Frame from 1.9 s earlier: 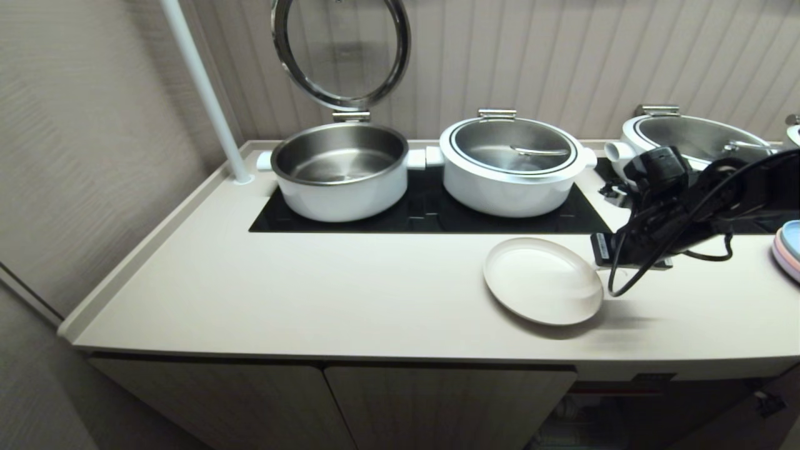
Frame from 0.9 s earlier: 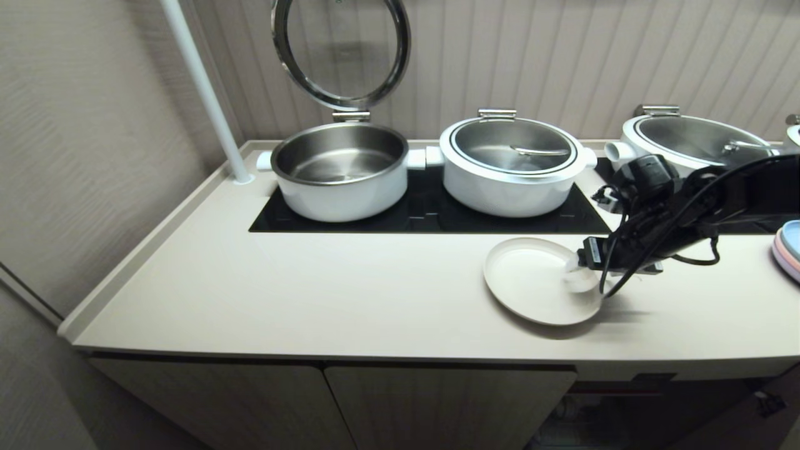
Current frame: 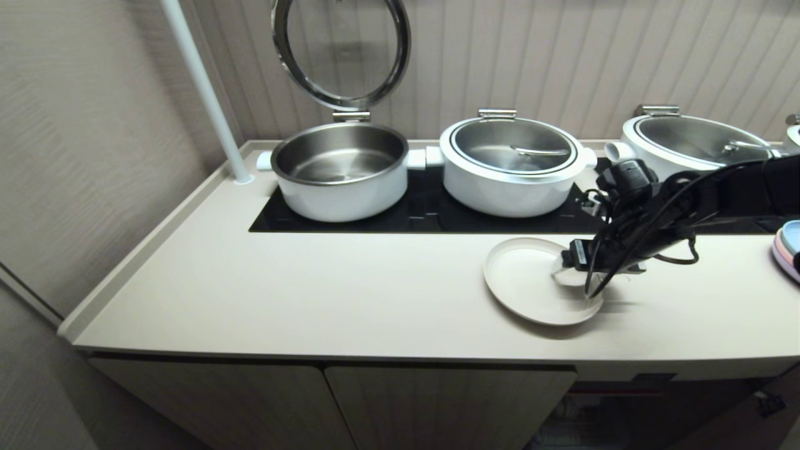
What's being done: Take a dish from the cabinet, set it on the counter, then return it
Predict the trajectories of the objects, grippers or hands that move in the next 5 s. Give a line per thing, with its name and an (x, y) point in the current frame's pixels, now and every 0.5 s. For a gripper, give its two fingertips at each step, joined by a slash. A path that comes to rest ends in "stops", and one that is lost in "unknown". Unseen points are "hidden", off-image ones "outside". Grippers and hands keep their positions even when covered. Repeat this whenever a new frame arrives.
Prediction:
beige plate: (544, 281) (544, 281) (542, 281) (540, 280) (539, 278) (538, 277) (540, 284) (547, 288) (559, 296) (572, 300) (586, 310)
robot's right gripper: (555, 274)/(605, 275) (554, 276)/(605, 277) (561, 277)/(598, 278) (577, 277)/(582, 277) (578, 278)/(583, 278) (582, 282)/(587, 282) (592, 287)/(596, 287) (605, 293)/(608, 294) (621, 301)/(625, 302) (636, 308)/(640, 309) (657, 321)/(661, 322)

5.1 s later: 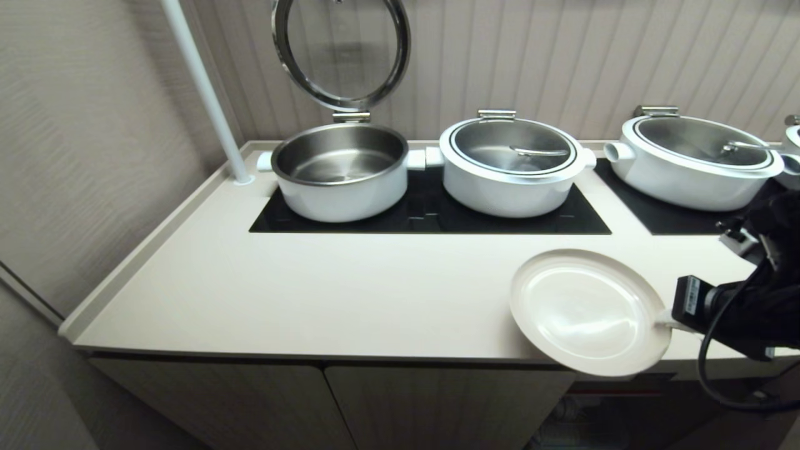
beige plate: (590, 312) (605, 340) (619, 376) (632, 423) (637, 447) (642, 449) stops
robot's right gripper: (660, 323)/(664, 325) (679, 350)/(683, 352) (696, 389)/(701, 391) outside outside outside outside stops

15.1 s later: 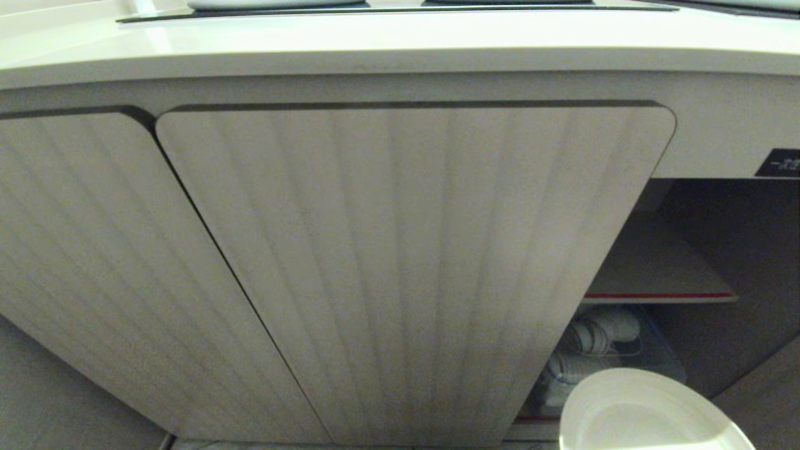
beige plate: (661, 449) (671, 441) (679, 433) (688, 418) (690, 413) (697, 397) (694, 374) (685, 345) (676, 316) (670, 299) (666, 289)
robot's right gripper: outside outside outside outside outside outside (779, 428)/(783, 432) (763, 393)/(768, 397) (745, 359)/(749, 363) (731, 343)/(734, 347) (726, 334)/(729, 338)

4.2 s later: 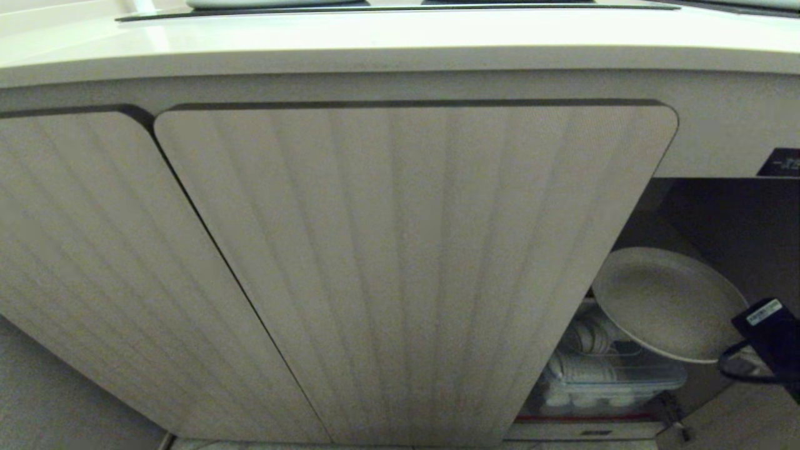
beige plate: (672, 305) (669, 295) (665, 285) (661, 276) (656, 269) (652, 261) (647, 256) (644, 256) (639, 257) (633, 258) (629, 260)
robot's right gripper: (738, 351)/(742, 355) (730, 341)/(733, 345) (722, 334)/(725, 338) (712, 321)/(715, 325) (698, 306)/(700, 310) (687, 298)/(689, 301) (681, 294)/(683, 297) (677, 291)/(679, 294) (673, 294)/(675, 297) (669, 296)/(671, 299) (665, 299)/(667, 302)

